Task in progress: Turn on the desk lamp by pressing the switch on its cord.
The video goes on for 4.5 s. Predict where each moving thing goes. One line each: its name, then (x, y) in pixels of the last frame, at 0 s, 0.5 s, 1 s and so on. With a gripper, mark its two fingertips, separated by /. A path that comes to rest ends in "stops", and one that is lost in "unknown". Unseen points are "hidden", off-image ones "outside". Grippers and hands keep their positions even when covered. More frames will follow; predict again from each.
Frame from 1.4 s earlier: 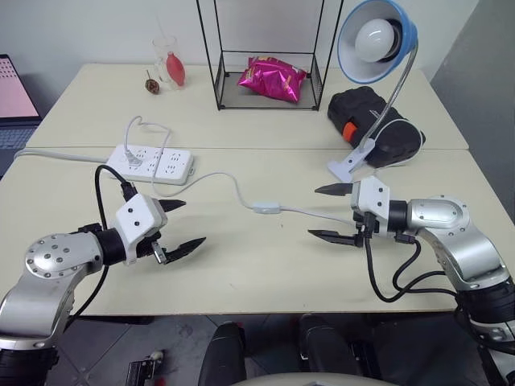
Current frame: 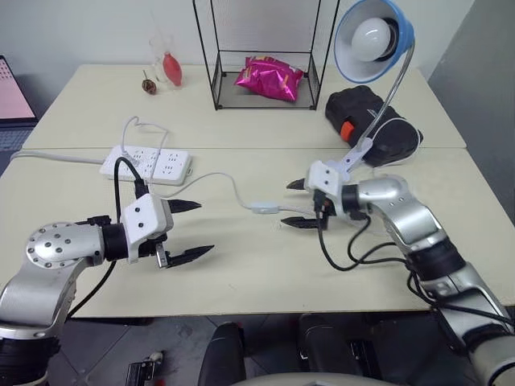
white inline cord switch: (266, 207) (266, 207) (265, 207) (260, 208) (256, 212) (255, 212) (256, 212) (258, 212) (257, 211) (260, 207)
left gripper: (202, 205)/(215, 245) (209, 209)/(220, 250) (209, 209)/(221, 249) (224, 199)/(235, 238) (246, 194)/(253, 233) (248, 195)/(254, 231) (252, 200)/(256, 226) (255, 205)/(259, 222) (255, 205)/(257, 223) (232, 205)/(237, 236)
right gripper: (286, 187)/(280, 220) (276, 193)/(272, 220) (274, 200)/(271, 216) (270, 204)/(268, 214) (265, 207)/(264, 218) (265, 208)/(263, 219) (266, 208)/(265, 219) (267, 208)/(266, 218) (266, 207)/(265, 218) (270, 203)/(268, 213)

